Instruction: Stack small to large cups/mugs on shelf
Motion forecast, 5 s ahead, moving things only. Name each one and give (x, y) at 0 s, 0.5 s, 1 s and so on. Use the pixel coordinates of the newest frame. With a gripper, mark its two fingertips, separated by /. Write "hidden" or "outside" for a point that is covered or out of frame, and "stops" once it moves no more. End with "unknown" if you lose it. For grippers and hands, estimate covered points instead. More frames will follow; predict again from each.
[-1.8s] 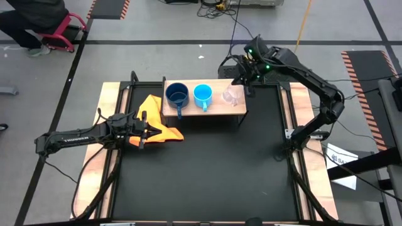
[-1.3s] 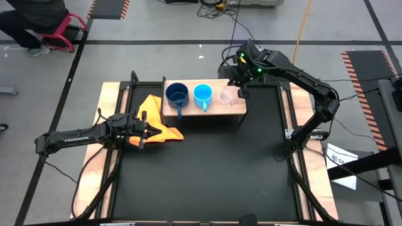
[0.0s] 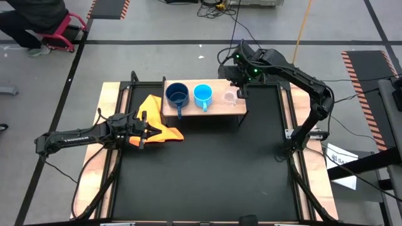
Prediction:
right gripper: (230, 85)/(232, 86) (229, 88)/(231, 89) (227, 89)/(229, 90) (225, 89)/(227, 90) (225, 89)/(227, 90) (224, 89)/(227, 90) (226, 92)/(229, 93) (226, 89)/(228, 90) (229, 86)/(230, 89) (237, 90)/(238, 93) (245, 95)/(246, 97)

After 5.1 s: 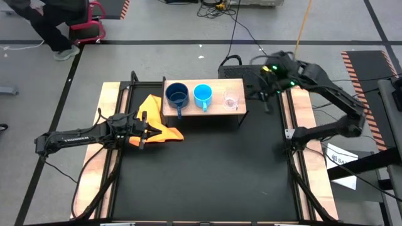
left gripper: (162, 132)/(162, 131) (162, 132)/(162, 131) (162, 132)/(162, 131) (162, 132)/(162, 131) (162, 132)/(162, 131) (162, 132)/(162, 131) (162, 134)/(162, 132) (160, 141)/(160, 140) (154, 148)/(156, 142) stops
right gripper: (246, 95)/(247, 98) (249, 105)/(250, 107) (251, 115)/(252, 117) (252, 120)/(252, 121) (251, 121)/(251, 122) (250, 123)/(250, 124) (249, 123)/(249, 124) (249, 129)/(249, 131) (249, 137)/(249, 139) (249, 143)/(249, 144) (252, 138)/(252, 140)

